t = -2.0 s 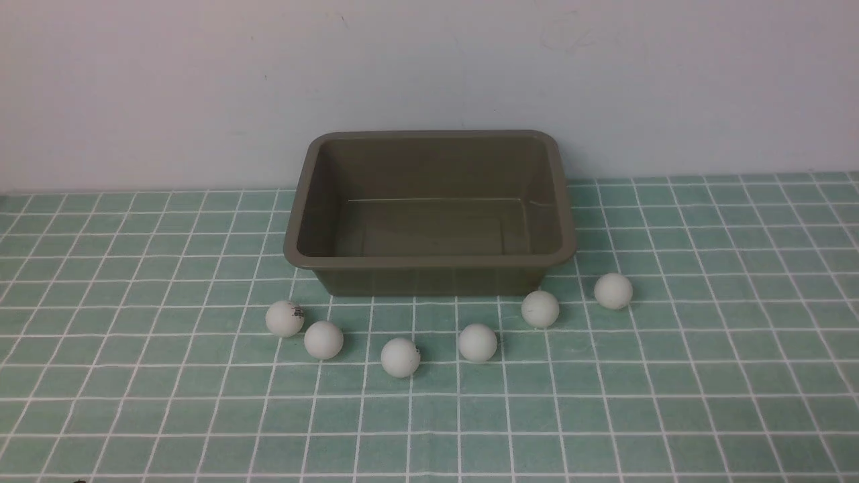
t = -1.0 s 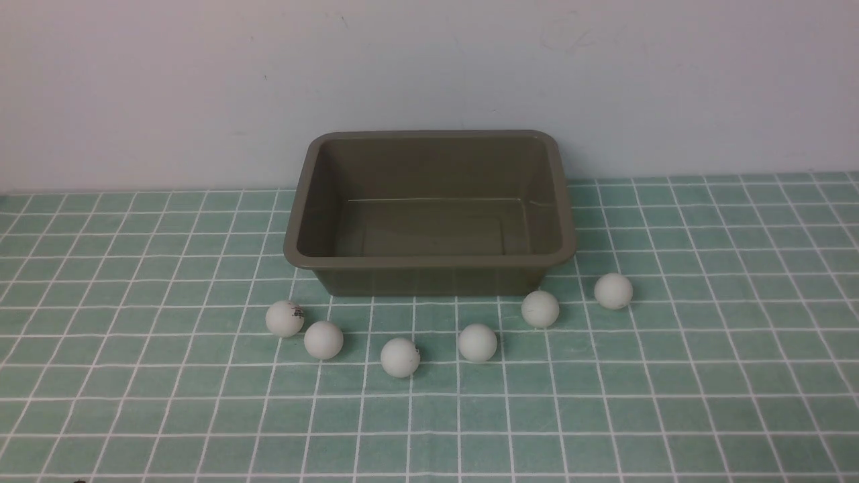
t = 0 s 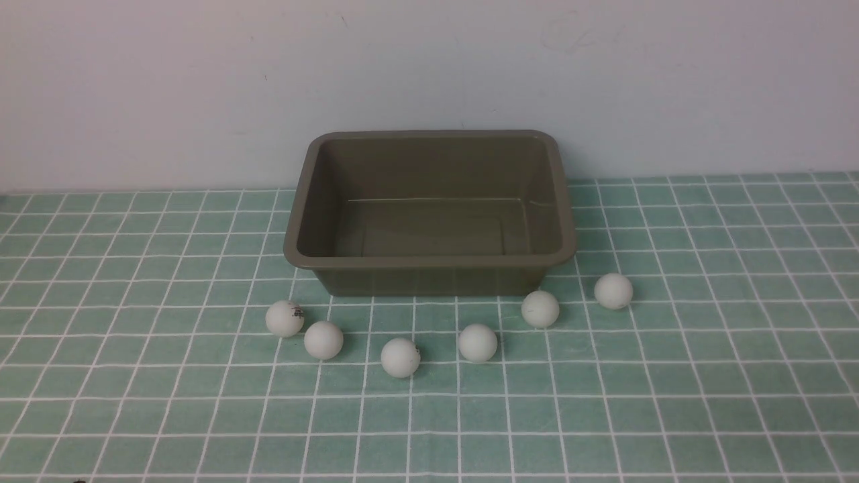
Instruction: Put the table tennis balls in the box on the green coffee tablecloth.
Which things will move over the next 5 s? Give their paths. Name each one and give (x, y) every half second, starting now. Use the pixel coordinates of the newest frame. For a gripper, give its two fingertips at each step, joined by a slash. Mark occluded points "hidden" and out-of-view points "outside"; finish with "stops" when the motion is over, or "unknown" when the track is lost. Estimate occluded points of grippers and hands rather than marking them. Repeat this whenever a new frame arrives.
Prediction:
robot's left gripper: outside outside outside outside/(61, 431) outside/(13, 391) (0, 353)/(80, 356) (137, 249)/(195, 285) (225, 278)/(268, 297) (255, 294)/(294, 305) (269, 297)/(304, 305) (278, 303)/(301, 310)
robot's right gripper: outside outside outside outside outside outside outside (812, 403)/outside (817, 389)/outside (817, 388)/outside (820, 381)/outside

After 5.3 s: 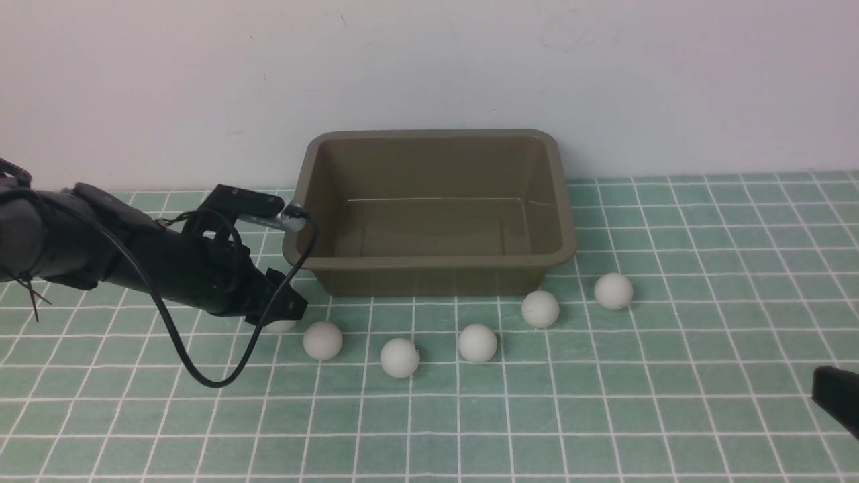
white table tennis ball: (279, 315) (300, 239) (322, 219) (342, 218) (352, 199) stops
robot's left gripper: (279, 289)/(302, 298) (282, 224)/(306, 236) (320, 188)/(340, 201) (326, 181)/(346, 193) (263, 235)/(287, 246) (258, 233)/(285, 240) (232, 192)/(258, 204) (201, 315)/(234, 330) (247, 332)/(277, 343) (288, 331)/(327, 344) (310, 322)/(350, 337)
robot's right gripper: (823, 376)/outside (829, 364)/outside (833, 357)/outside (840, 346)/outside (844, 341)/outside (849, 333)/outside (849, 334)/outside (849, 334)/outside outside stops

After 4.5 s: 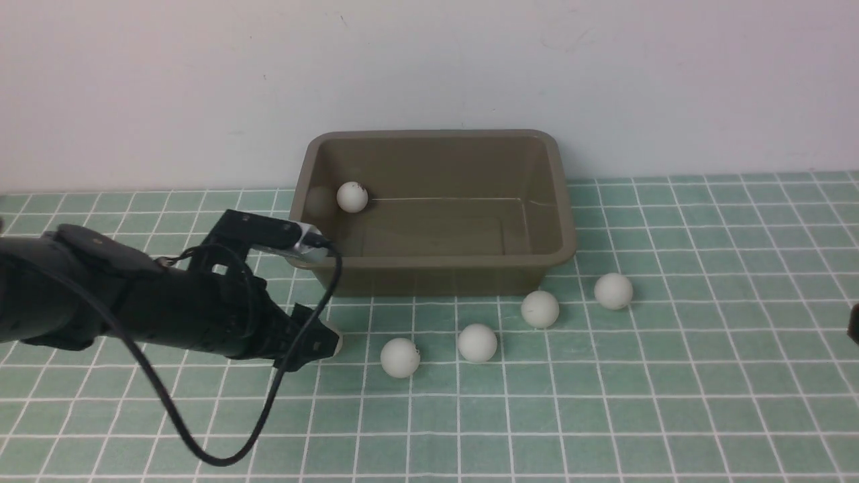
white table tennis ball: (323, 339) hidden hidden (357, 177) (387, 237) (411, 225) (440, 219) (472, 224) (482, 233) (470, 243) (449, 241)
robot's left gripper: (288, 331)/(327, 344) (310, 322)/(350, 337) (341, 270)/(367, 282) (363, 163)/(392, 179) (362, 177)/(394, 193) (314, 291)/(346, 305) (372, 417)/(408, 439) (378, 339)/(416, 360) (405, 348)/(440, 368) (388, 342)/(423, 363) (371, 330)/(410, 356)

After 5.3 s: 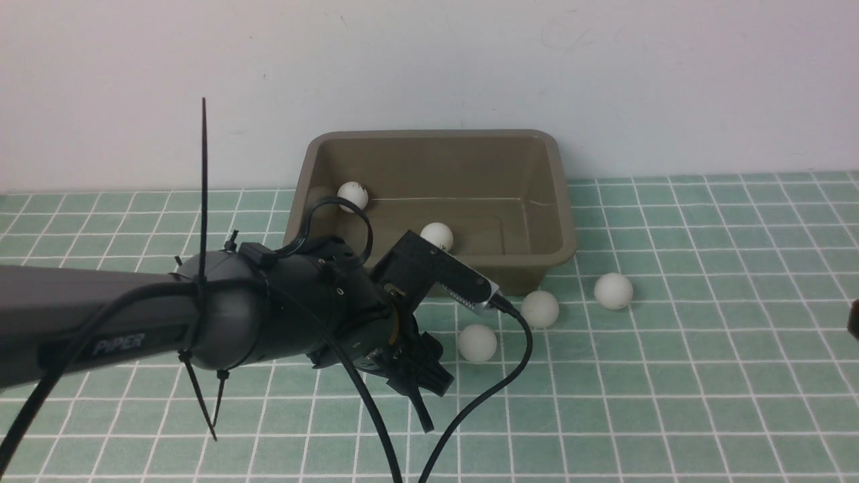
white table tennis ball: (436, 239) (429, 241) (429, 251) (444, 247) (458, 243) (479, 238) (515, 228) (510, 225) stops
white table tennis ball: hidden hidden hidden hidden hidden (369, 262) hidden hidden (395, 267) (386, 266) (381, 266)
robot's left gripper: (381, 340)/(417, 366) (394, 345)/(420, 365) (402, 257)/(432, 279) (339, 167)/(370, 179) (266, 175)/(315, 188) (249, 117)/(295, 140) (223, 257)/(260, 289) (226, 194)/(255, 228) (122, 161)/(155, 184) (144, 230)/(178, 244) (187, 260)/(219, 273)
robot's right gripper: outside outside outside outside outside outside outside (843, 325)/outside (827, 324)/outside (738, 245)/(782, 216) (672, 236)/(706, 219)

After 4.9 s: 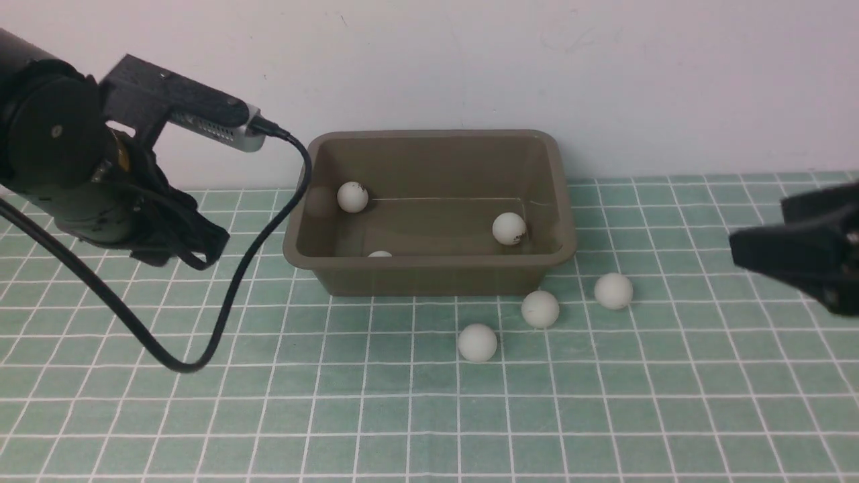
white table tennis ball: (613, 291) (613, 291) (613, 291) (613, 291) hidden (541, 156) hidden hidden hidden hidden hidden
robot's left gripper: (184, 258)/(216, 272) (190, 251)/(222, 264) (170, 233)/(201, 250) (167, 232)/(198, 248) (167, 232)/(198, 248) (167, 232)/(198, 248) (167, 232)/(198, 248) (171, 225)/(202, 242) (171, 225)/(202, 242) (171, 226)/(202, 243) (175, 220)/(206, 236)
robot's right gripper: (683, 233)/(718, 214) (649, 241)/(679, 227) (606, 269)/(633, 252) (600, 289)/(628, 271) (607, 270)/(630, 253) (521, 194)/(540, 184) (518, 152)/(552, 130) (626, 83)/(670, 56) (619, 276)/(661, 256) (545, 326)/(587, 305) (544, 340)/(584, 320)

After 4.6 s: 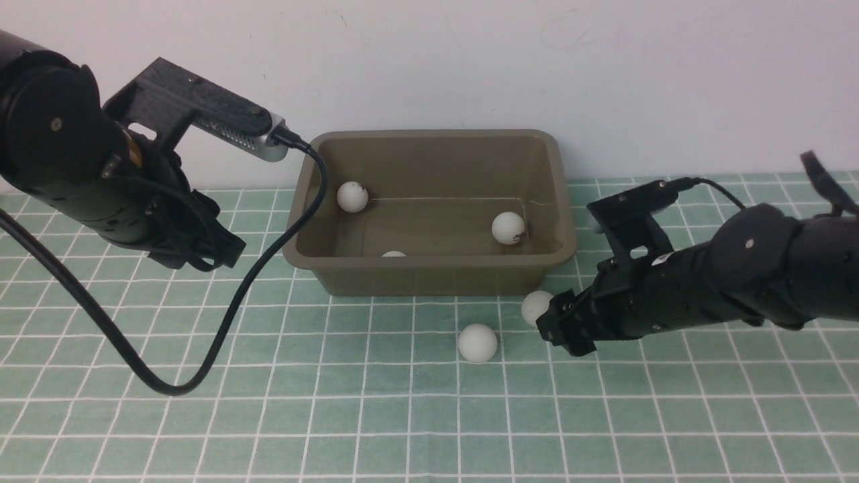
white table tennis ball: (476, 342) (476, 342) (476, 342) (476, 342) (476, 342) (476, 342) (476, 342) (476, 342) (476, 342) hidden (452, 325)
white table tennis ball: (540, 309) hidden hidden hidden hidden (506, 212) (494, 269) (464, 268) (454, 267) (456, 266) (468, 266)
robot's right gripper: (545, 327)/(588, 309) (540, 338)/(581, 318) (521, 317)/(561, 299) (547, 297)/(576, 285) (551, 239)/(582, 222) (485, 196)/(514, 184) (545, 117)/(590, 83) (515, 341)/(554, 309) (467, 352)/(507, 327) (451, 365)/(488, 342) (453, 293)/(454, 293)

